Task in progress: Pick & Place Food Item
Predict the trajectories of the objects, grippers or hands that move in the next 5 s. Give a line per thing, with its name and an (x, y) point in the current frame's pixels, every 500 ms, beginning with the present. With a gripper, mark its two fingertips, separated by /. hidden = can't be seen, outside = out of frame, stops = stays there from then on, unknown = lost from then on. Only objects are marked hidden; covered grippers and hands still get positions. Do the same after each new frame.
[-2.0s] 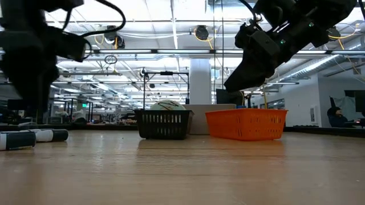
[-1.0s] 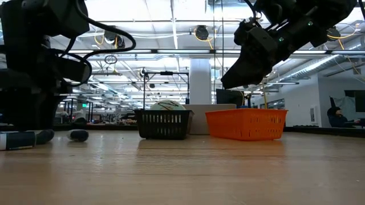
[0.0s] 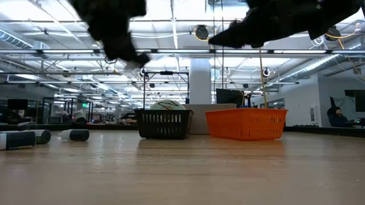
small dark bottle with white cap: (137, 61) (156, 35) (159, 30) (158, 31) (169, 37) (200, 45) (238, 83) hidden hidden hidden hidden
robot's left gripper: (139, 69)/(139, 66) (165, 38)/(164, 31) (165, 38)/(164, 31) (163, 37)/(162, 29) (164, 24)/(161, 14) (155, 1)/outside (141, 39)/(141, 32) (122, 76)/(125, 71) (100, 87)/(96, 81) (82, 132)/(72, 135) (77, 142)/(69, 146)
robot's right gripper: (209, 32)/(204, 37) (185, 14)/(182, 11) (153, 20)/(152, 12) (152, 21)/(151, 17) (152, 17)/(152, 15) (184, 32)/(184, 32) (232, 76)/(232, 76) (240, 92)/(240, 93) (242, 57)/(239, 65) (248, 42)/(243, 52) (248, 41)/(243, 51)

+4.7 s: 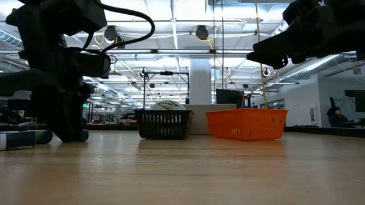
small dark bottle with white cap: (74, 136) (76, 136) (138, 74) (167, 47) (170, 44) (171, 44) (174, 43) (181, 46) (188, 49) (205, 66) (228, 91)
robot's left gripper: (78, 141)/(69, 145) (74, 144)/(71, 145) (141, 79)/(140, 81) (172, 46)/(172, 50) (172, 45)/(171, 49) (173, 44)/(172, 48) (176, 43)/(175, 46) (176, 42)/(175, 46) (174, 31)/(177, 34) (128, 50)/(128, 46) (92, 83)/(86, 70)
robot's right gripper: (248, 42)/(243, 51) (249, 42)/(243, 52) (247, 28)/(242, 45) (217, 32)/(220, 50) (176, 36)/(183, 54) (170, 31)/(175, 50) (170, 35)/(174, 48) (171, 36)/(172, 41) (173, 37)/(174, 41) (226, 77)/(228, 79) (240, 102)/(242, 103)

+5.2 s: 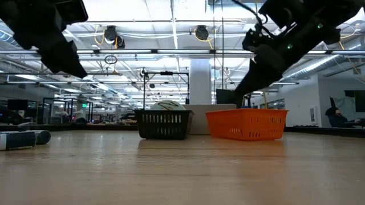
green-labelled bottle with white cap: (31, 137) (31, 137) (31, 137) (38, 137) (80, 134) (81, 132) (76, 131) (69, 131) (64, 131) stops
robot's left gripper: (87, 75)/(79, 63) (29, 120)/(19, 119) (30, 145)/(19, 148) (38, 144)/(28, 147) (91, 104)/(86, 108) (111, 85)/(110, 89) (81, 115)/(83, 117) (78, 128)/(81, 129) (68, 126)/(74, 126) (59, 126)/(66, 125) (59, 133)/(67, 133)
robot's right gripper: (229, 90)/(232, 92) (217, 57)/(217, 65) (218, 55)/(217, 63) (218, 55)/(217, 63) (217, 52)/(216, 61) (201, 43)/(203, 56) (199, 53)/(203, 63) stops

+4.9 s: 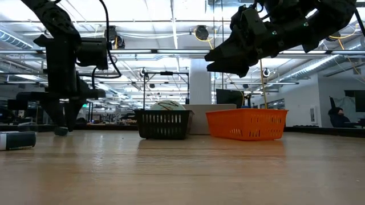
green-labelled bottle with white cap: (63, 131) (63, 131) (83, 125) (132, 67) (160, 36) (176, 28) (180, 30) (180, 31) (209, 54) (242, 96) hidden
robot's left gripper: (60, 132)/(68, 131) (55, 135)/(63, 135) (88, 129)/(92, 128) (137, 72)/(139, 69) (166, 18)/(166, 14) (185, 22)/(185, 18) (185, 23)/(185, 19) (185, 28)/(186, 17) (161, 32)/(162, 14) (138, 72)/(141, 59) (124, 82)/(124, 69)
robot's right gripper: (200, 53)/(202, 64) (201, 51)/(201, 62) (203, 57)/(203, 67) (201, 40)/(201, 54) (196, 21)/(197, 36) (170, 24)/(173, 39) (168, 23)/(171, 35) (169, 26)/(169, 30) (195, 51)/(196, 53) (240, 101)/(241, 102) (235, 94)/(239, 97)

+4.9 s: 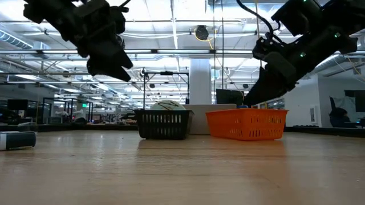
small dark bottle with white cap: hidden hidden hidden hidden hidden (155, 20) (156, 21) (155, 19) (161, 20) (166, 17) (172, 22)
robot's left gripper: (131, 80)/(132, 68) (38, 120)/(35, 110) outside outside (47, 121)/(49, 120) (156, 26)/(156, 19) (162, 29)/(162, 20) (160, 26)/(159, 17) (167, 25)/(166, 15) (172, 21)/(172, 12) (173, 27)/(172, 13)
robot's right gripper: (237, 98)/(240, 101) (234, 62)/(237, 69) (233, 50)/(235, 58) (233, 49)/(235, 57) (234, 38)/(232, 50) (220, 19)/(212, 22) (168, 9)/(167, 7) (170, 10)/(164, 11) (168, 4)/(163, 5) (165, 5)/(162, 5) (165, 2)/(163, 2)

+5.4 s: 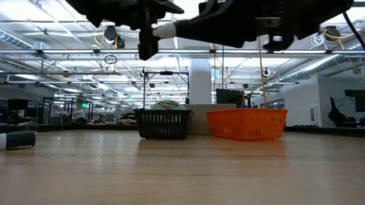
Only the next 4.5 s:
small dark bottle with white cap: (176, 29) (230, 75) hidden hidden hidden hidden hidden hidden hidden hidden
dark blue bottle with white cap: (13, 141) (13, 141) (13, 141) (13, 141) (13, 141) (14, 140) (77, 90) (157, 36) (181, 23) (180, 26)
robot's left gripper: (182, 32)/(182, 11) (153, 41)/(153, 25) (120, 84)/(124, 67) (96, 46)/(88, 18) (1, 127)/outside (4, 156)/outside (41, 125)/(39, 125) (171, 32)/(171, 25) (177, 26)/(177, 20) (175, 35)/(175, 28)
robot's right gripper: (170, 16)/(168, 16) (227, 68)/(227, 68) (241, 88)/(242, 88) (239, 81)/(239, 83) (237, 75)/(237, 78) (238, 71)/(236, 75) (238, 50)/(233, 54) (228, 29)/(221, 26) (178, 27)/(177, 21) (174, 22)/(172, 17)

